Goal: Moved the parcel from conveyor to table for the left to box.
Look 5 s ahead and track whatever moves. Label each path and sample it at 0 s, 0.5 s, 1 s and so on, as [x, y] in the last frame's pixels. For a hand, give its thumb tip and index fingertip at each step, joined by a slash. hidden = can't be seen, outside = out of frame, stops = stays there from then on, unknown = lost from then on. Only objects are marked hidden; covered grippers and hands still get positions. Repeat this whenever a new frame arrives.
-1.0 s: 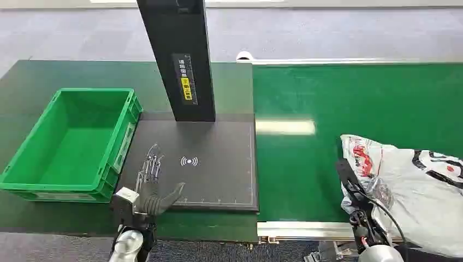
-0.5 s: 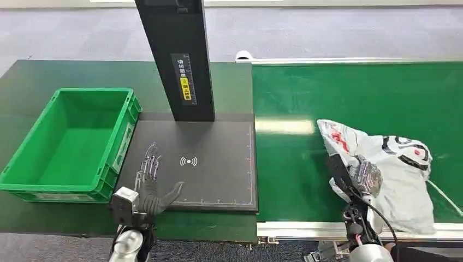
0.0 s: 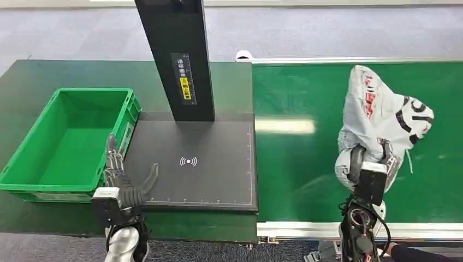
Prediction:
white plastic parcel bag: [378, 127] [244, 143] [211, 156] [210, 156] [208, 164] [206, 172] [203, 177] [195, 172] [186, 155] [162, 128] [108, 110]
left robot hand: [156, 164]/[112, 135] [158, 159]/[110, 127] [172, 153]/[129, 117] [179, 154]/[137, 117] [190, 160]/[165, 130] [200, 167]/[193, 143] [207, 170]/[212, 154] [190, 163]/[195, 159] [165, 149]/[175, 146] [153, 135]/[162, 130] [99, 105]/[100, 98]
right robot hand: [360, 147]/[382, 141] [234, 180]/[231, 161] [195, 207]/[185, 192] [197, 194]/[182, 166] [223, 185]/[225, 153] [249, 175]/[268, 141] [270, 169]/[302, 133] [272, 174]/[301, 141] [271, 175]/[300, 142] stops

